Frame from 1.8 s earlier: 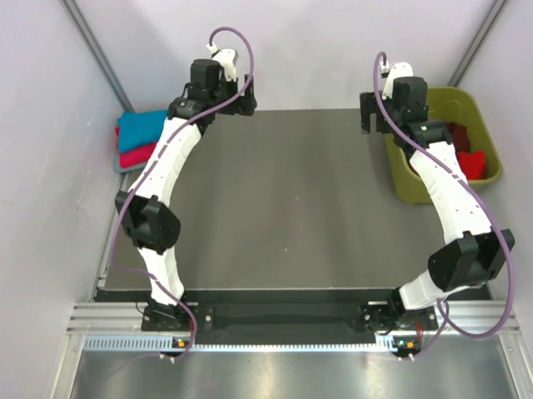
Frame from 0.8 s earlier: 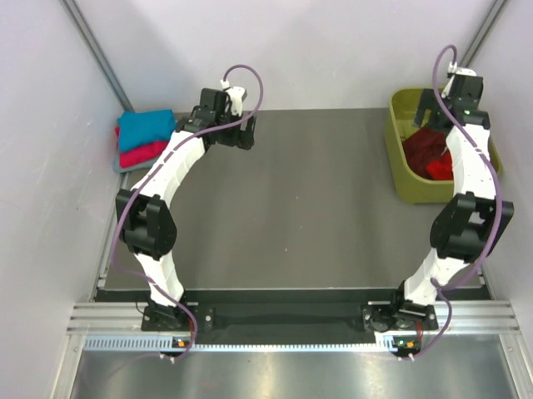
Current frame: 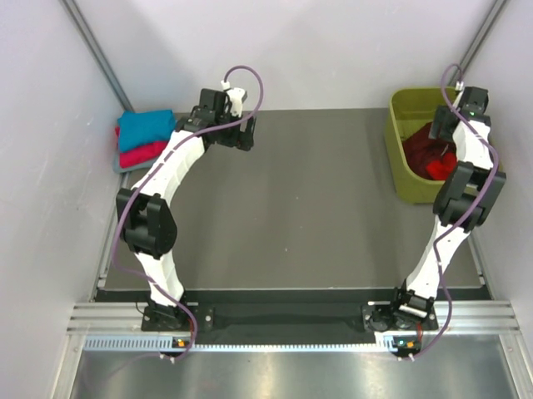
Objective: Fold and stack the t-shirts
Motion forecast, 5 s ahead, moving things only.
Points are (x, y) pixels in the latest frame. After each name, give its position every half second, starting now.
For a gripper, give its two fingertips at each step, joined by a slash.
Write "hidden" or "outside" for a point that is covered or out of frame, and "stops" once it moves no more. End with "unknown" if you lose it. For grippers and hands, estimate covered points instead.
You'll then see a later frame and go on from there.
dark red t-shirt: (436, 150) (436, 150) (436, 150) (423, 125) (398, 116) (350, 150) (303, 185) (271, 209) (277, 207) (286, 203) (285, 200)
robot's left gripper: (228, 138)/(252, 145) (229, 142)/(253, 148) (229, 143)/(252, 150) (228, 140)/(252, 146) (212, 137)/(237, 139) (178, 135)/(203, 131) (171, 134)/(197, 130) (184, 154)/(207, 151) (212, 187)/(234, 196) (209, 196)/(231, 205) (230, 212)/(230, 212)
robot's right gripper: (435, 138)/(457, 142) (439, 137)/(450, 138) (439, 144)/(439, 144) (446, 99)/(446, 99) (384, 63)/(384, 63) (318, 42)/(318, 42) (302, 73)/(302, 73) (347, 151)/(347, 151) (351, 150)/(351, 150) (363, 139)/(363, 139) (359, 137)/(359, 137)

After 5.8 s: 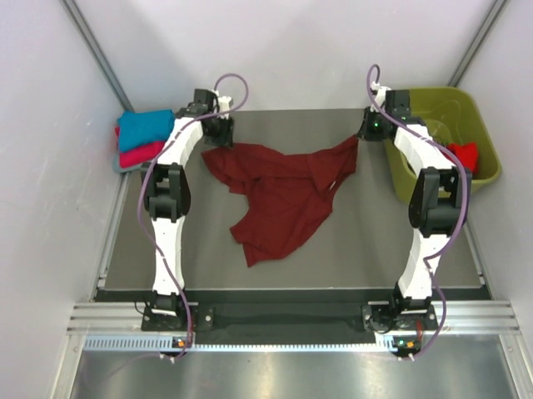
robot's left gripper: (222, 145)/(232, 147) (209, 152)/(227, 154) (216, 175)/(231, 175) (214, 180)/(229, 179) (213, 177)/(229, 177) (213, 174)/(229, 174) (215, 175)/(230, 174) (215, 175)/(231, 173) (217, 175)/(232, 173) (215, 181)/(231, 178) (216, 192)/(227, 188)
robot's right gripper: (358, 137)/(358, 137) (346, 141)/(365, 139) (321, 139)/(340, 131) (301, 155)/(315, 146) (302, 157)/(314, 150) (306, 160)/(309, 158) (308, 159)/(313, 156) (311, 156)/(311, 156) (311, 142)/(311, 142) (315, 138)/(315, 138) (327, 120)/(327, 120)

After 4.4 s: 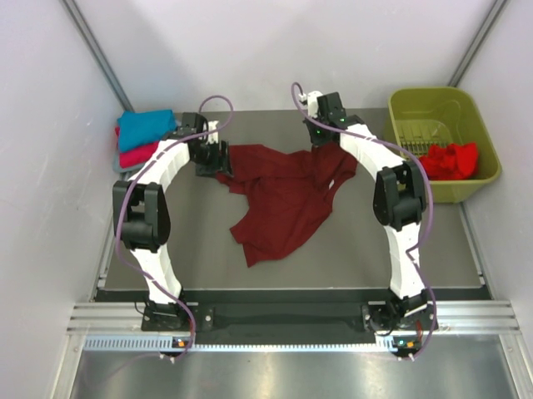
dark red t-shirt: (284, 194) (287, 190) (287, 190) (287, 190) (285, 186) (292, 170) (312, 148) (308, 174) (317, 215) (289, 204) (283, 201)
robot's left gripper: (216, 177)/(232, 175) (214, 193)/(227, 189) (221, 186)/(226, 184) (222, 183)/(222, 183) (202, 137)/(202, 137) (185, 105)/(185, 105) (163, 78)/(163, 78) (131, 95)/(131, 95) (128, 94)/(128, 94) (185, 128)/(185, 128) (205, 120)/(205, 120)
robot's right gripper: (314, 140)/(314, 140) (327, 120)/(327, 120) (326, 121)/(326, 121) (326, 121)/(326, 121) (330, 110)/(330, 110) (375, 70)/(375, 70) (441, 52)/(441, 52) (505, 102)/(505, 102) outside (404, 83)/(404, 83) (352, 99)/(352, 99)

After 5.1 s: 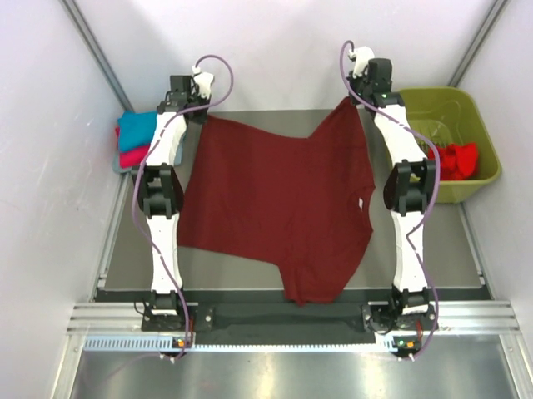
dark red t-shirt: (281, 200) (280, 193) (277, 184) (275, 185) (274, 189) (274, 194) (274, 200) (274, 203) stops
robot's left gripper: (205, 118)/(205, 118) (196, 114)/(196, 114) (190, 123)/(190, 123) (184, 116)/(184, 116) (183, 116)/(183, 116) (184, 125)/(184, 125) (181, 139)/(181, 139) (183, 146)/(183, 146) (183, 155)/(185, 155) (181, 145)/(190, 145) (212, 157)/(216, 157)
robot's right gripper: (351, 93)/(351, 93) (360, 91)/(360, 91) (357, 86)/(357, 86) (351, 80)/(351, 80) (355, 94)/(355, 94) (359, 122)/(359, 122) (363, 137)/(363, 137) (361, 148)/(361, 148) (355, 160)/(355, 160) (349, 177)/(349, 177) (349, 180)/(350, 179)

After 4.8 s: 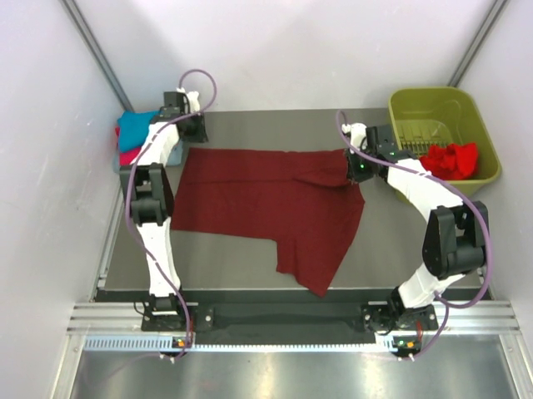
dark red t-shirt: (274, 204) (274, 204) (274, 204) (274, 204) (274, 204) (274, 204) (274, 204) (274, 204) (280, 194) (281, 190) (281, 190)
robot's left gripper: (202, 141)/(207, 141) (211, 160)/(215, 160) (210, 165)/(214, 164) (210, 165)/(213, 164) (210, 165)/(214, 164) (213, 165)/(216, 164) (212, 164)/(216, 163) (211, 165)/(215, 164) (212, 151)/(217, 151) (215, 143)/(222, 143) (193, 132)/(205, 130)
robot's right gripper: (349, 177)/(349, 177) (338, 171)/(352, 166) (320, 168)/(327, 167) (315, 173)/(321, 172) (318, 176)/(319, 175) (302, 184)/(304, 183) (312, 180)/(322, 177) (328, 172)/(342, 173) (323, 148)/(338, 149) (322, 143)/(340, 143) (339, 158)/(355, 142)

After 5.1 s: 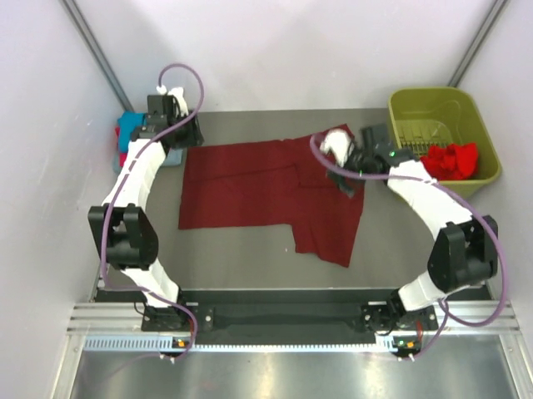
dark red t-shirt: (281, 190) (281, 190) (281, 190) (281, 190) (281, 189) (281, 189) (281, 189) (279, 185) (278, 176) (277, 169) (277, 167)
robot's left gripper: (191, 143)/(204, 141) (192, 162)/(203, 159) (191, 159)/(203, 156) (191, 159)/(203, 156) (179, 181)/(192, 177) (179, 223)/(191, 214) (176, 233)/(186, 225) (181, 224)/(181, 224) (173, 190)/(173, 190) (183, 173)/(183, 173) (189, 164)/(189, 164)
robot's right gripper: (339, 188)/(351, 169) (344, 259)/(343, 239) (351, 277)/(348, 259) (346, 269)/(344, 256) (344, 256)/(344, 256) (342, 250)/(342, 250) (340, 248)/(340, 248) (343, 241)/(343, 241) (352, 185)/(352, 185) (349, 163)/(349, 163) (351, 144)/(351, 144)

